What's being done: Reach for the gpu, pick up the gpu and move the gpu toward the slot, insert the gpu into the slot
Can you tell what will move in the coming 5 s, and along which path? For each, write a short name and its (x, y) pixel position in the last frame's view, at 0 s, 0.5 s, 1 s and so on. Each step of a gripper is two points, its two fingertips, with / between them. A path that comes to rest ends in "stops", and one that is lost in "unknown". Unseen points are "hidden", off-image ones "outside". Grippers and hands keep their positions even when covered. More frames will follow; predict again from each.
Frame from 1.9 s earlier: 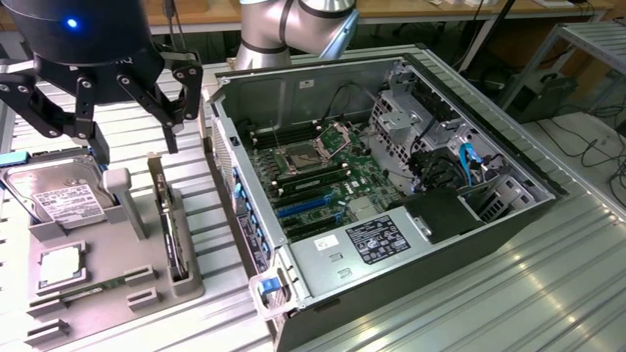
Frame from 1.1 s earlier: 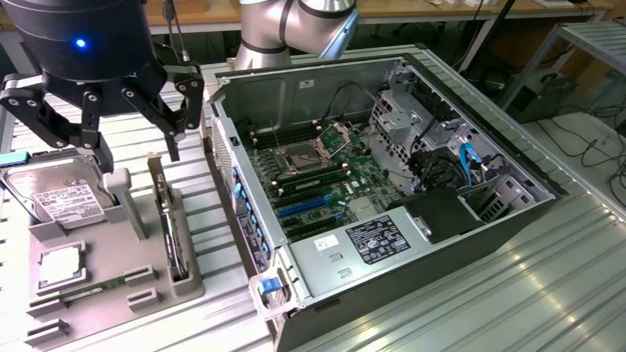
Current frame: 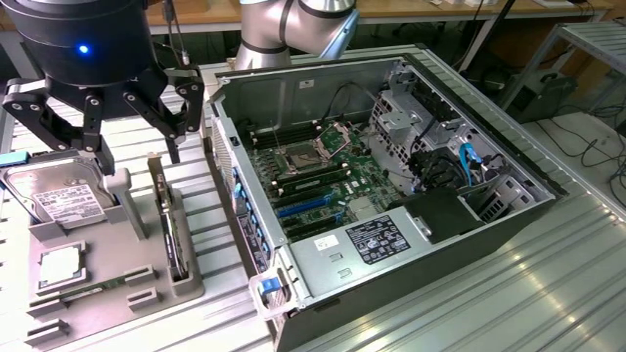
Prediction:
gripper: (173, 159)/(114, 169) (173, 160)/(115, 170) (173, 162)/(115, 172) (173, 163)/(115, 174) (173, 164)/(116, 174) (174, 165)/(116, 175) (175, 172)/(120, 182) (180, 190)/(130, 200) (183, 209)/(137, 221) stops

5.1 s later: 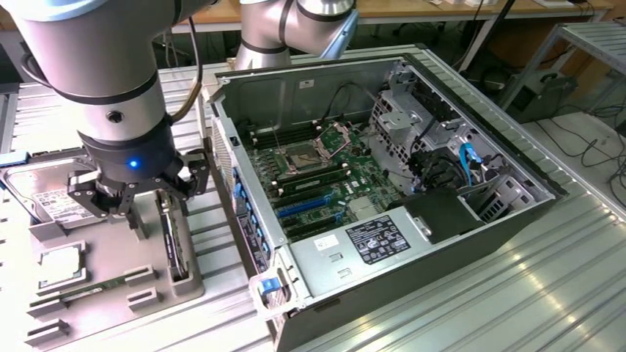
gripper: (183, 212)/(137, 223) (183, 212)/(138, 224) (183, 216)/(139, 227) (183, 220)/(140, 232) (183, 222)/(140, 233) (183, 224)/(140, 235) (183, 227)/(140, 238) (183, 230)/(141, 241) (182, 234)/(141, 244) stops

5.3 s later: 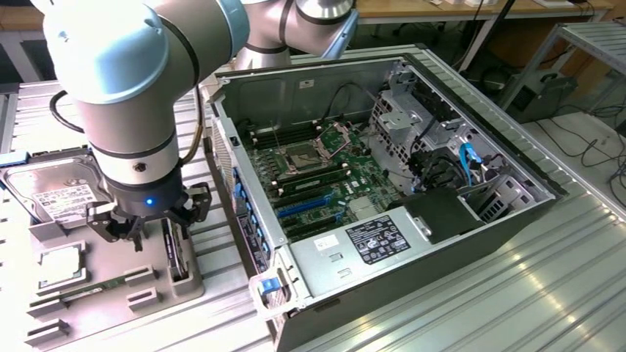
gripper: (183, 236)/(142, 246) (184, 236)/(143, 247) (188, 235)/(147, 246) (193, 234)/(153, 245) (192, 234)/(152, 245) (189, 236)/(155, 245) (186, 237)/(158, 245) (184, 238)/(161, 244) (179, 239)/(166, 243) stops

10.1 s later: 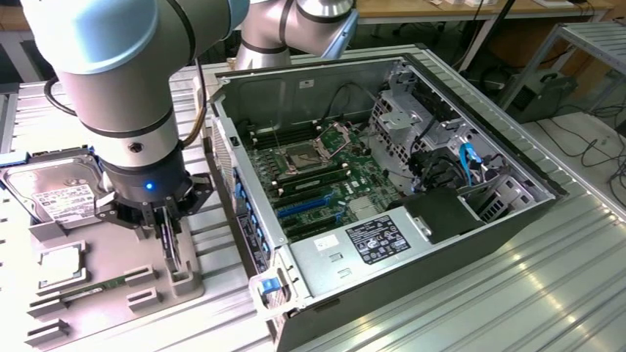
gripper: (176, 230)/(162, 234) (176, 229)/(162, 233) (175, 228)/(162, 232) (175, 228)/(161, 231) (175, 227)/(161, 230) (175, 226)/(161, 229) (174, 224)/(160, 228) (174, 223)/(159, 226) (173, 221)/(159, 225) stops

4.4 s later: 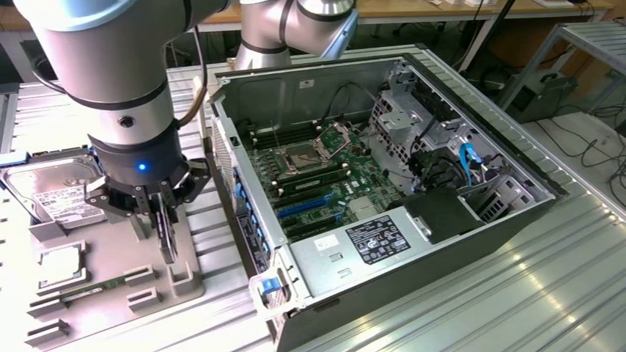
graphics card: (162, 210) (162, 209) (161, 208) (160, 206) (160, 205) (159, 203) (158, 201) (157, 199) (157, 197) stops
gripper: (172, 220)/(158, 223) (172, 218)/(157, 221) (171, 216)/(157, 219) (171, 214)/(156, 218) (170, 213)/(155, 216) (170, 211)/(155, 215) (169, 209)/(154, 213) (168, 207)/(153, 211) (168, 204)/(152, 208) (167, 202)/(151, 206) (166, 199)/(150, 203)

